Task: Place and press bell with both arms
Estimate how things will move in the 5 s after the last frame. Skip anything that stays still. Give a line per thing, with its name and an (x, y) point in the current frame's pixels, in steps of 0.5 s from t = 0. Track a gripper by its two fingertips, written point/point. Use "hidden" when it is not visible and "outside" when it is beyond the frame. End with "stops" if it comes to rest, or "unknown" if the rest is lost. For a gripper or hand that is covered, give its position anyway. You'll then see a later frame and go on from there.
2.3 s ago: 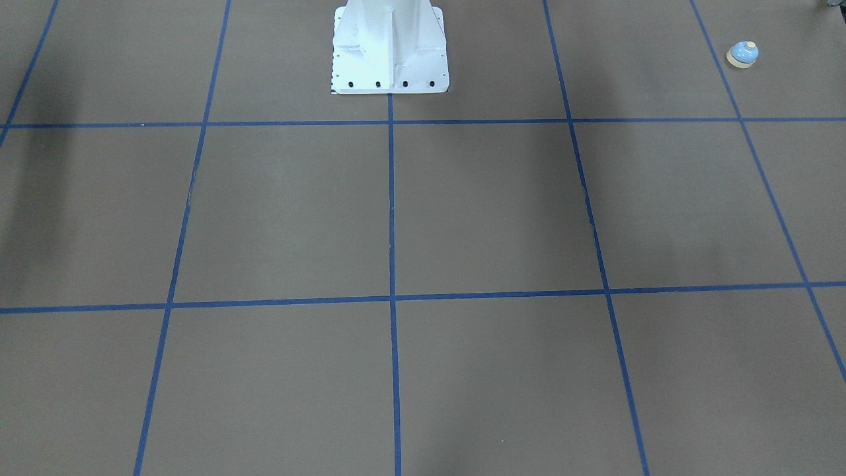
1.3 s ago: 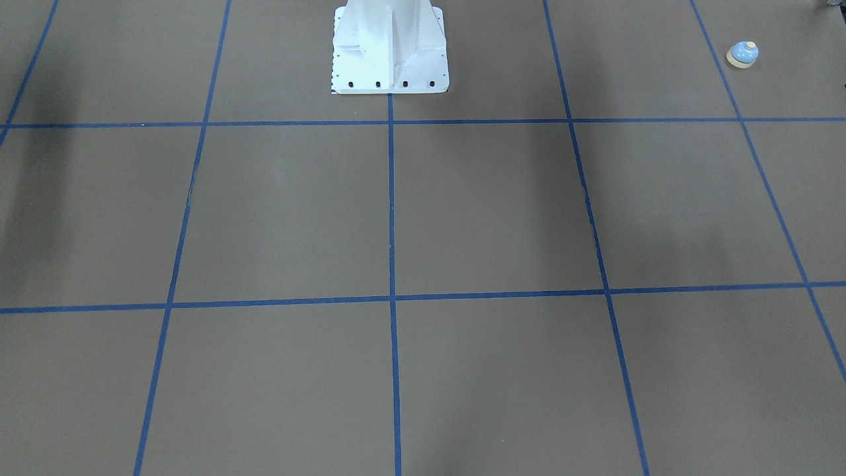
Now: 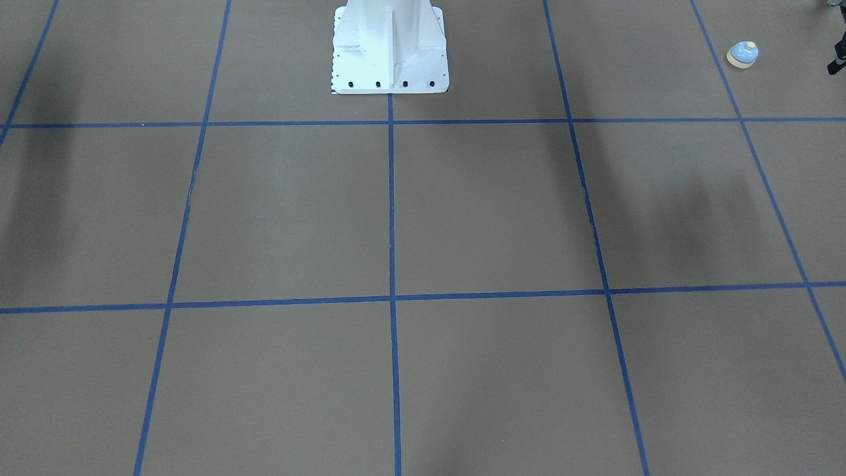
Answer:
robot's left gripper: outside/(829, 71) (841, 62)/(801, 61) (812, 64)/(773, 61) (806, 72)/(769, 68) (787, 73)/(751, 71) (783, 59)/(747, 59) (775, 57)/(739, 57) (775, 62)/(739, 61) (773, 62)/(736, 60) (768, 62)/(732, 59) (765, 62)/(729, 58)

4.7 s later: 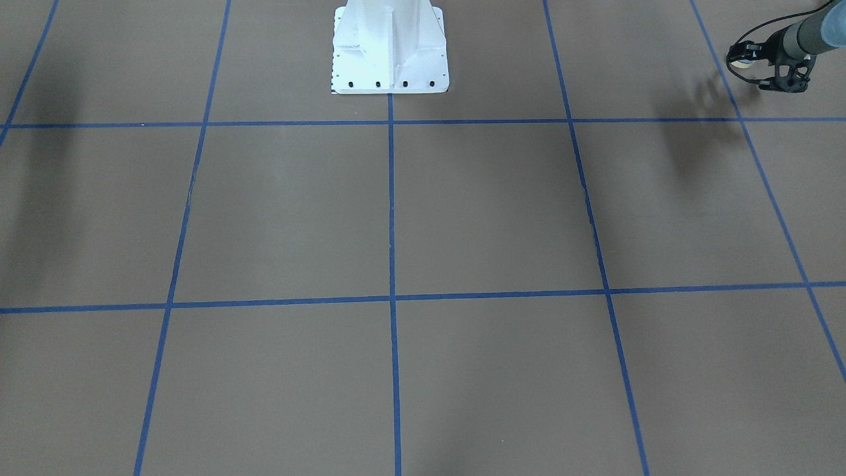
blue and white bell: (743, 54) (743, 54) (743, 54) (743, 54) (743, 54) (743, 54) (742, 54) (742, 54) (722, 50) (702, 46) (679, 46)
robot's left gripper: (767, 62)/(731, 58) (764, 62)/(728, 57) (762, 59)/(727, 54) (763, 58)/(727, 53) (759, 61)/(724, 55) (759, 60)/(724, 54) (760, 59)/(726, 53) (755, 57)/(726, 52) (749, 48)/(725, 44) (720, 49)/(697, 44) (687, 46)/(664, 40)

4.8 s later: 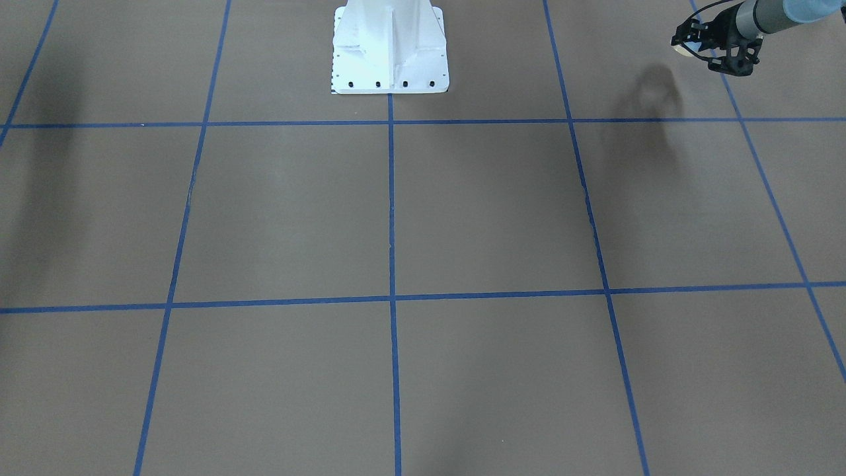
blue and white bell: (689, 44) (657, 50) (620, 74) (583, 99) (546, 125) (489, 154) (432, 184) (390, 206) stops
robot's left gripper: (694, 47)/(672, 42) (665, 53)/(642, 46) (631, 79)/(610, 70) (603, 104)/(581, 96) (558, 127)/(531, 122) (468, 156)/(436, 157) (409, 193)/(378, 204) (403, 203)/(375, 217) stops

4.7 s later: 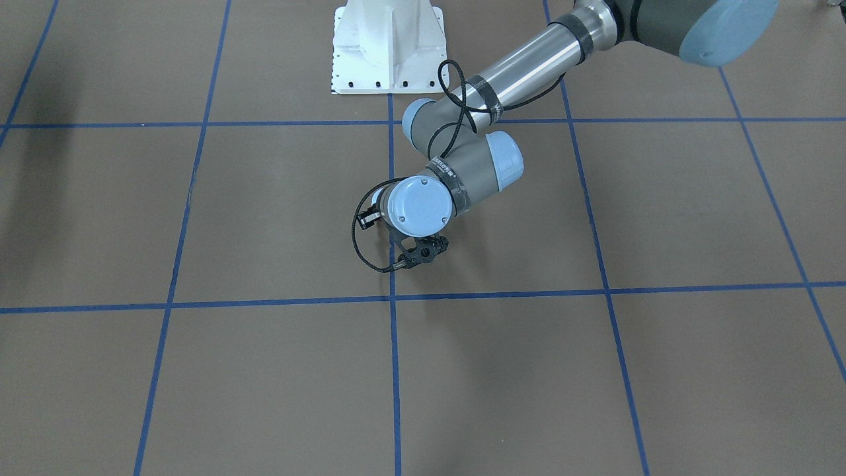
robot's left gripper: (401, 198)/(374, 211) (404, 198)/(376, 211) (406, 199)/(378, 213) (413, 197)/(374, 215) (434, 189)/(391, 206) (522, 185)/(479, 194) (650, 183)/(606, 183) (771, 166)/(722, 160) (814, 153)/(763, 147) (821, 152)/(769, 147) (822, 152)/(770, 147)
robot's right gripper: outside outside outside outside outside (50, 191)/outside (198, 186)/(147, 193) (322, 172)/(285, 173) (367, 175)/(367, 175) (393, 191)/(393, 191) (397, 198)/(397, 198)

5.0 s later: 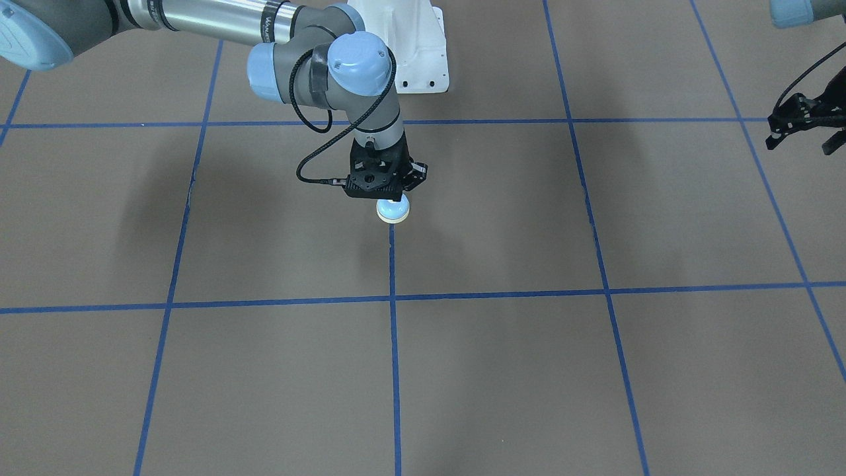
robot's left gripper: (822, 152)/(769, 147) (822, 152)/(770, 146) (822, 151)/(770, 146) (822, 151)/(770, 146) (822, 151)/(770, 146) (829, 143)/(777, 136) (837, 130)/(787, 121) outside/(805, 106) outside/(813, 110) outside/(830, 106) outside/(833, 103)
robot's right gripper: (397, 198)/(397, 198) (396, 196)/(396, 196) (392, 197)/(392, 197) (390, 199)/(390, 199) (347, 197)/(347, 197) (217, 194)/(217, 194) (38, 186)/(32, 187) outside outside outside outside

